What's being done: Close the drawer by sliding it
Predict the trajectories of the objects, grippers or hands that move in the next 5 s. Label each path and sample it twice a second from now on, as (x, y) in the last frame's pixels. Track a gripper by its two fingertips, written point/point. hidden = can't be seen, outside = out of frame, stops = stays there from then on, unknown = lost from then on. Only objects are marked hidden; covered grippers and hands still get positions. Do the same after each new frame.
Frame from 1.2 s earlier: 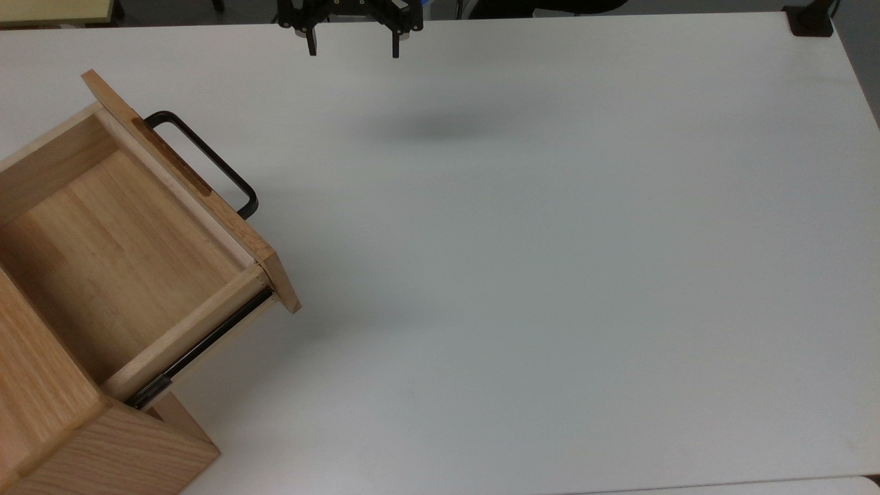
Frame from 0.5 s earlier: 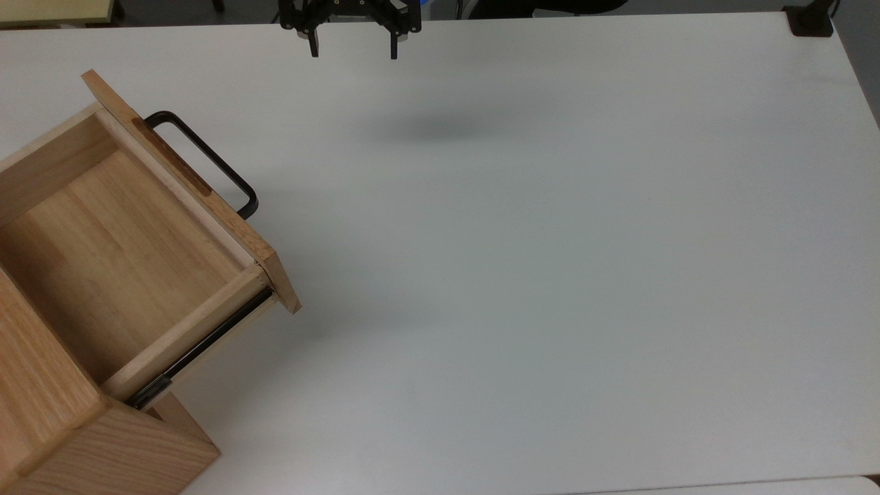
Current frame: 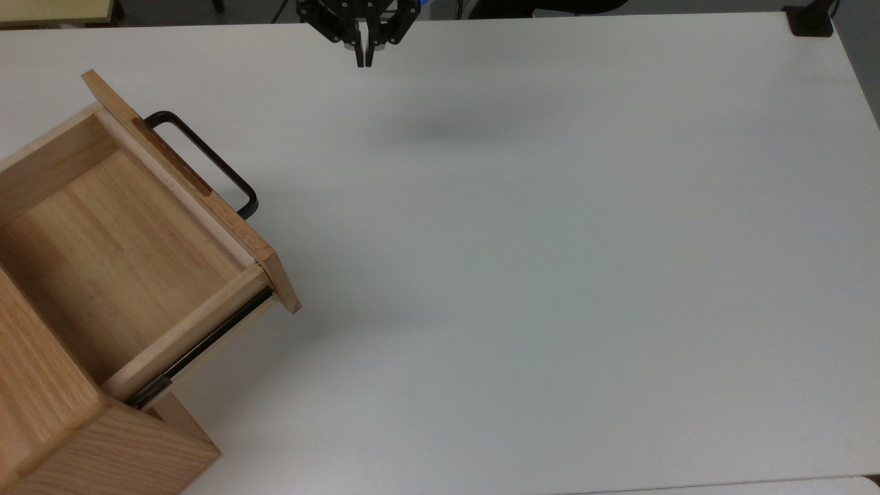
wooden drawer with black handle: (132, 242) (132, 242) (132, 242) (122, 249) (88, 277) (56, 307) (46, 321) stops
gripper: (362, 63)/(370, 63) (355, 78)/(358, 78) (318, 135)/(321, 136) (248, 190)/(250, 191) (179, 231)/(180, 232) (103, 269)/(104, 271) (81, 282)/(82, 284) (109, 291)/(110, 293) (288, 229)/(291, 230) (366, 80)/(369, 81) (333, 45)/(368, 44)

